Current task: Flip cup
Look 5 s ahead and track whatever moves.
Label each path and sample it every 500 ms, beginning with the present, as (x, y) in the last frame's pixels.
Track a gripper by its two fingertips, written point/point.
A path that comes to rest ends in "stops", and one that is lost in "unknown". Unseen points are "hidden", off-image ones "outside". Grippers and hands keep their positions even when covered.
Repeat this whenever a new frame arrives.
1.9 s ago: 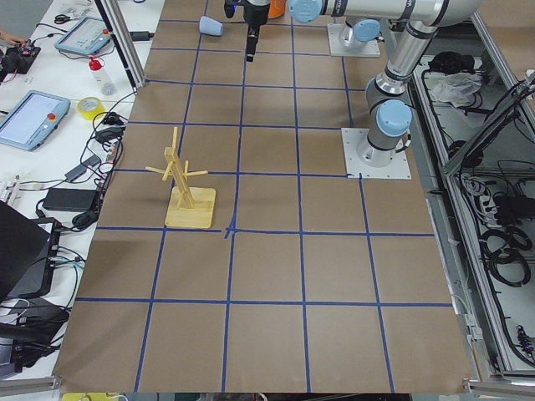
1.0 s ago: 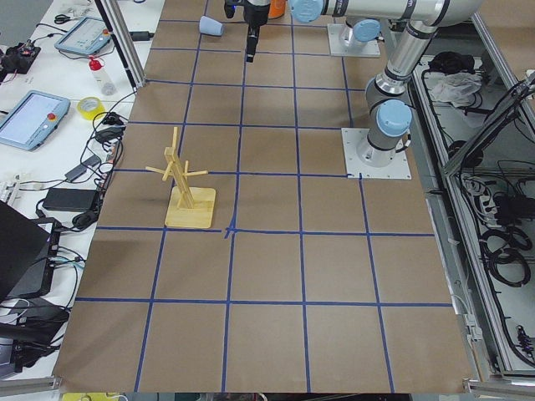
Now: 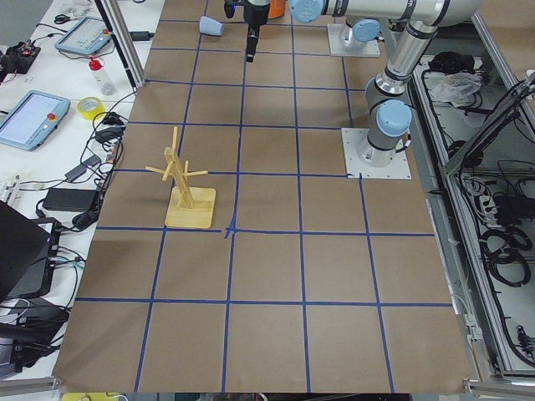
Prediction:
light blue cup: (211, 27) (211, 27) (211, 27) (211, 27) (211, 27) (211, 26) (211, 26) (209, 23) (206, 28) (205, 52) (210, 71)
robot's right gripper: outside (249, 4)/outside (241, 10)/outside (226, 26)/(229, 15) (218, 31)/(221, 20) (214, 32)/(218, 21) (213, 35)/(216, 24) (211, 34)/(214, 24) (208, 32)/(207, 23) (209, 56)/(203, 46) (222, 83)/(209, 75)

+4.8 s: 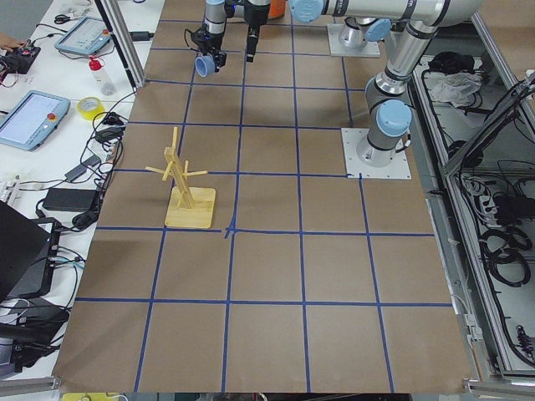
light blue cup: (205, 65) (217, 80) (227, 93) (228, 94) (229, 95) (230, 95) (230, 97) (231, 98) stops
robot's left gripper: (249, 63)/(251, 46) (249, 62)/(251, 46) (249, 63)/(251, 46) (250, 62)/(252, 46) (250, 62)/(252, 46) (250, 63)/(252, 46) (248, 67)/(250, 49) (247, 70)/(248, 53) (242, 83)/(241, 62) (238, 95)/(237, 73) (234, 106)/(232, 85)
robot's right gripper: (216, 72)/(206, 63) (229, 91)/(213, 85) (237, 95)/(221, 92) (238, 96)/(222, 93) (238, 96)/(222, 93) (239, 97)/(223, 94) (240, 96)/(221, 93) (234, 82)/(215, 76) (222, 42)/(209, 31) (226, 14)/(220, 1) (226, 1)/outside

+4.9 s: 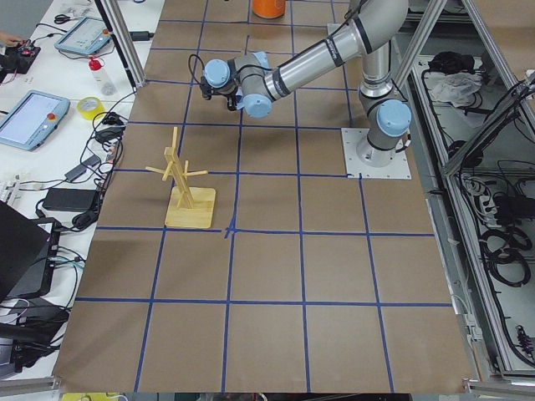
light blue cup: (235, 97) hidden hidden hidden hidden (209, 92) (207, 93) (205, 95) (196, 95) (190, 100) (192, 115)
robot's left gripper: (235, 105)/(233, 83) (233, 107)/(231, 86) (231, 95)/(229, 83) (229, 87)/(229, 86) (217, 78)/(217, 76) (205, 86)/(205, 85) (204, 88)/(204, 87) (208, 86)/(209, 85) (205, 86)/(206, 85) (190, 93)/(191, 93) (193, 117)/(194, 116)

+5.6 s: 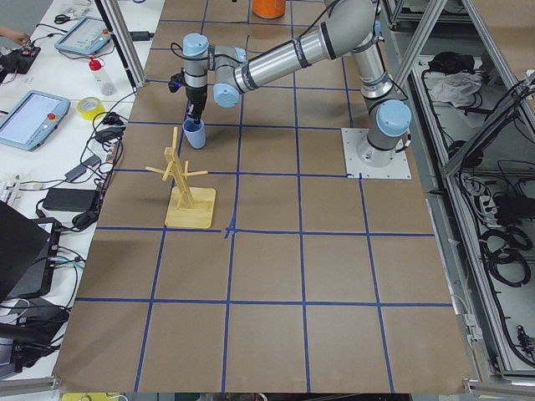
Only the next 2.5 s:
robot's left gripper: (197, 124)/(198, 123) (196, 118)/(203, 108) (210, 88)/(219, 74) (228, 59)/(235, 46) (235, 58)/(239, 44) (244, 61)/(247, 46)
robot's right gripper: (235, 4)/outside (236, 5)/outside (238, 3)/outside outside outside outside

